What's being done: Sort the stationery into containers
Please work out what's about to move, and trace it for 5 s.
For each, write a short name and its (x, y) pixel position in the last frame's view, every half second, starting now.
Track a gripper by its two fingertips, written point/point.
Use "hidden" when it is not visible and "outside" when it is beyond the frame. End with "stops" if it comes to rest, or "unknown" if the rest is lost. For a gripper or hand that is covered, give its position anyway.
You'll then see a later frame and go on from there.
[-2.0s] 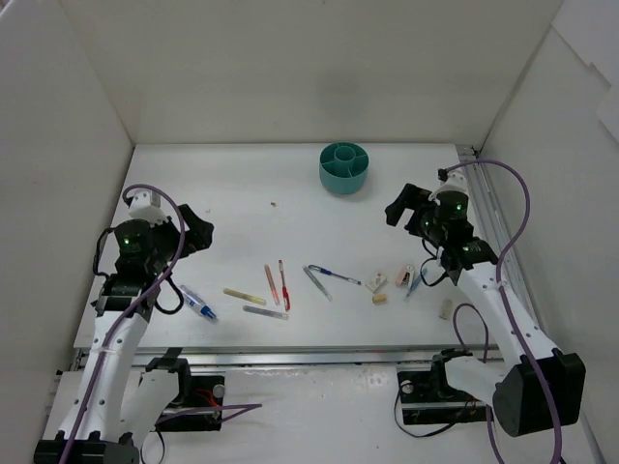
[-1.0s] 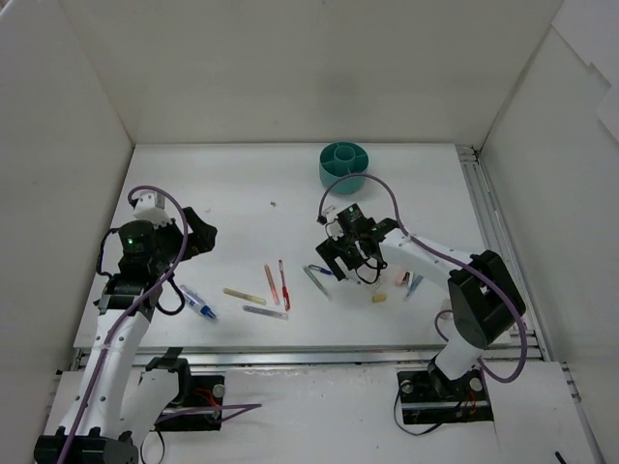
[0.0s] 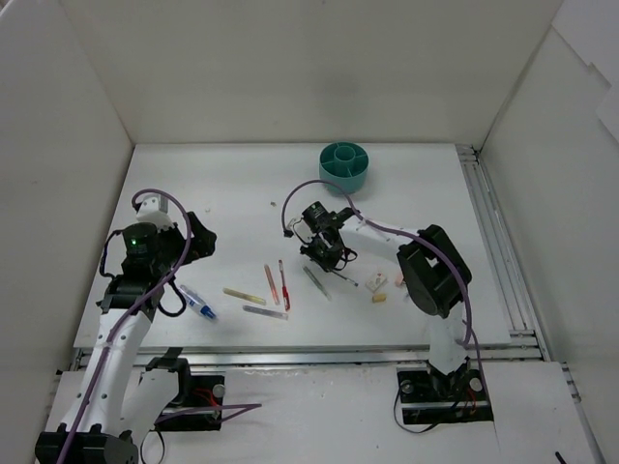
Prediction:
blue ballpoint pen: (335, 273) hidden (353, 135) (351, 129) (343, 145) (341, 151) stops
robot's left gripper: (182, 243)/(213, 234) (180, 243)/(212, 234) (185, 235)/(216, 226) (192, 232)/(223, 223) (194, 229)/(225, 221) (190, 235)/(222, 227) (188, 251)/(220, 243) (190, 265)/(221, 255) (191, 268)/(222, 257) (193, 269)/(224, 259) (195, 269)/(226, 260)
robot's right gripper: (327, 270)/(327, 269) (327, 239)/(327, 238) (351, 132)/(351, 132) (349, 120)/(350, 120) (344, 139)/(348, 139) (328, 151)/(356, 137) (302, 227)/(295, 193) (301, 282)/(277, 263) (296, 291)/(280, 279) (291, 294)/(280, 287) (288, 294)/(286, 293)

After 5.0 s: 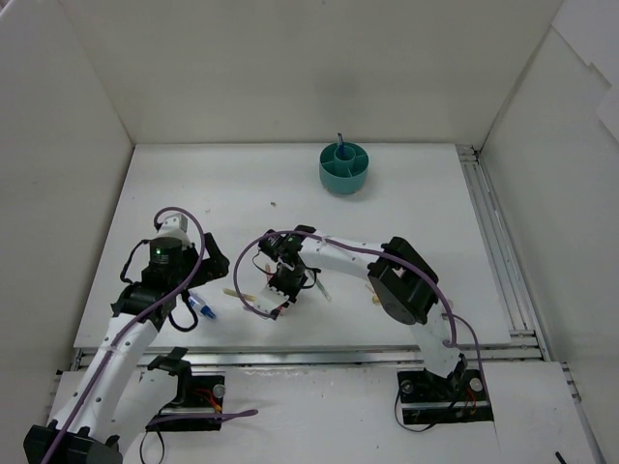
red ballpoint pen: (284, 289) (283, 293) (295, 225) (339, 130) (343, 113) (343, 132) (339, 151) stops
orange highlighter: (270, 284) (267, 284) (267, 284) (267, 284) (267, 284) (267, 284) (267, 284) (267, 284) (268, 284) (271, 282) (276, 256)
robot's left gripper: (195, 269)/(226, 260) (195, 269)/(226, 259) (195, 255)/(226, 246) (201, 242)/(232, 233) (206, 236)/(238, 228) (213, 233)/(244, 226) (220, 234)/(251, 228) (236, 248)/(267, 245) (255, 266)/(276, 264) (270, 270)/(272, 269) (278, 247)/(279, 246)
robot's right gripper: (288, 294)/(286, 293) (286, 292)/(285, 291) (283, 233)/(282, 232) (342, 125)/(343, 124) (342, 111)/(343, 111) (343, 130)/(344, 130) (338, 151)/(354, 144) (358, 151)/(388, 147) (367, 199)/(401, 201) (368, 208)/(403, 208) (348, 228)/(381, 216)

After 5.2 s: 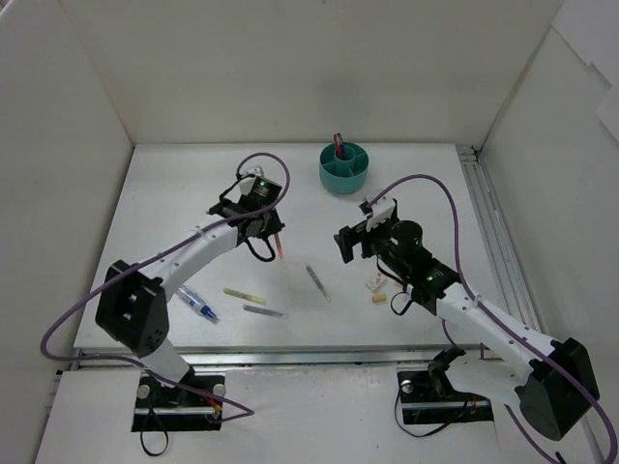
orange highlighter: (278, 241) (268, 229) (270, 232) (274, 233) (287, 220) (301, 204) hidden hidden hidden hidden hidden
robot's left gripper: (275, 227)/(276, 226) (258, 213)/(259, 212) (259, 220)/(259, 219) (261, 220)/(262, 219) (259, 224)/(269, 212) (233, 228)/(264, 214) (196, 237)/(231, 226) (197, 241)/(231, 232) (197, 241)/(230, 233) (203, 246)/(236, 239) (234, 247)/(265, 248)
robot's right gripper: (335, 236)/(364, 219) (292, 274)/(310, 245) (273, 262)/(286, 238) (275, 246)/(281, 237) (282, 237)/(283, 235) (331, 181)/(332, 179) (363, 174)/(363, 171) (362, 171)/(362, 169) (361, 170)/(361, 168) (355, 176)/(355, 157) (355, 183)/(370, 150)

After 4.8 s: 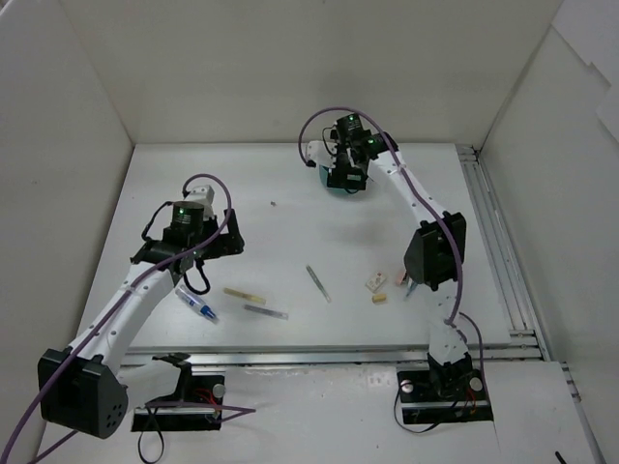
green highlighter: (318, 283) (318, 283) (318, 283) (318, 283) (314, 278) (308, 242) (305, 234) (309, 236) (321, 229) hidden hidden
robot's left gripper: (212, 246)/(244, 242) (265, 254)/(296, 258) (298, 274)/(324, 275) (314, 276)/(322, 275) (315, 273)/(316, 273) (306, 221)/(307, 220) (300, 225)/(301, 225) (304, 227)/(305, 226) (292, 231)/(317, 216) (225, 232)/(256, 217) (210, 249)/(242, 235)
robot's right gripper: (354, 180)/(357, 149) (378, 193)/(413, 180) (407, 212)/(445, 219) (412, 222)/(449, 230) (400, 235)/(438, 239) (336, 266)/(362, 245) (304, 265)/(322, 241) (309, 248)/(311, 245) (318, 238)/(319, 237) (354, 175)/(356, 173) (361, 157)/(361, 155)

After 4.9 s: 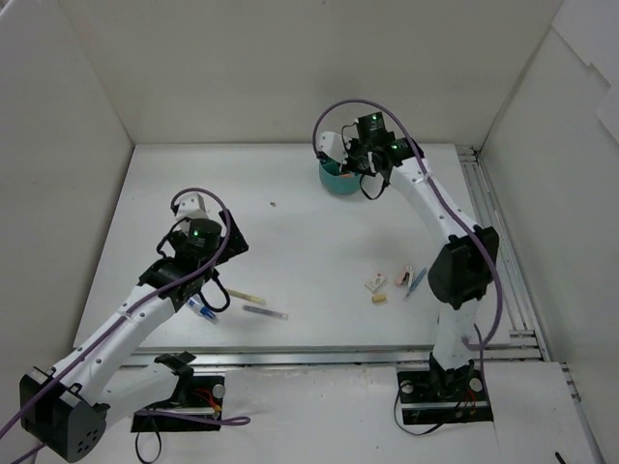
robot's left gripper: (210, 248)/(242, 235) (209, 252)/(241, 240) (209, 253)/(241, 242) (210, 257)/(241, 245) (202, 267)/(233, 255) (198, 267)/(229, 254) (193, 267)/(224, 253) (193, 268)/(225, 254) (194, 266)/(226, 253) (189, 258)/(220, 244) (191, 259)/(222, 245)
robot's right gripper: (361, 163)/(362, 161) (353, 172)/(353, 170) (348, 170)/(348, 168) (338, 179)/(335, 157) (314, 211)/(331, 179) (273, 314)/(281, 281) (273, 321)/(275, 312) (292, 317)/(292, 315) (331, 221)/(332, 220) (359, 162)/(358, 161) (356, 163)/(355, 162)

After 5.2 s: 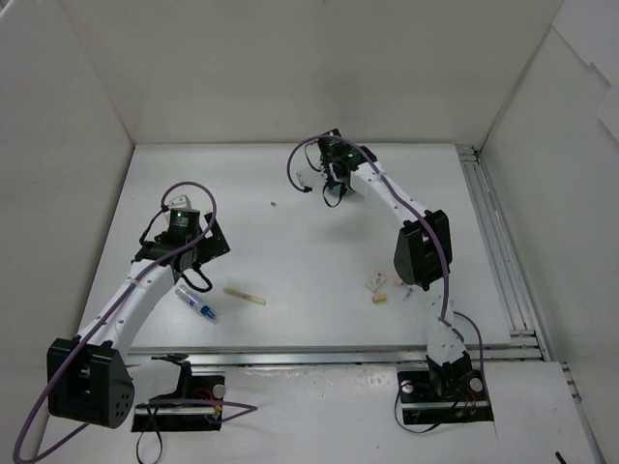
yellow highlighter: (245, 296) (245, 296) (245, 296) (245, 296) (247, 290) (257, 270) (261, 253) (261, 247) (263, 248) (264, 248) hidden
robot's left gripper: (193, 259)/(224, 246) (196, 262)/(227, 249) (204, 280)/(234, 265) (219, 294)/(247, 277) (239, 293)/(249, 286) (256, 277)/(256, 276) (257, 239)/(258, 238) (257, 239)/(257, 239) (256, 238)/(257, 237) (232, 251)/(259, 231) (192, 255)/(219, 233)
robot's right gripper: (352, 164)/(351, 163) (340, 173)/(336, 161) (334, 173)/(335, 139) (341, 188)/(375, 176) (353, 205)/(389, 202) (320, 257)/(348, 237) (282, 295)/(299, 265) (265, 268)/(278, 251) (268, 255)/(269, 253) (300, 228)/(301, 227) (344, 170)/(345, 168)

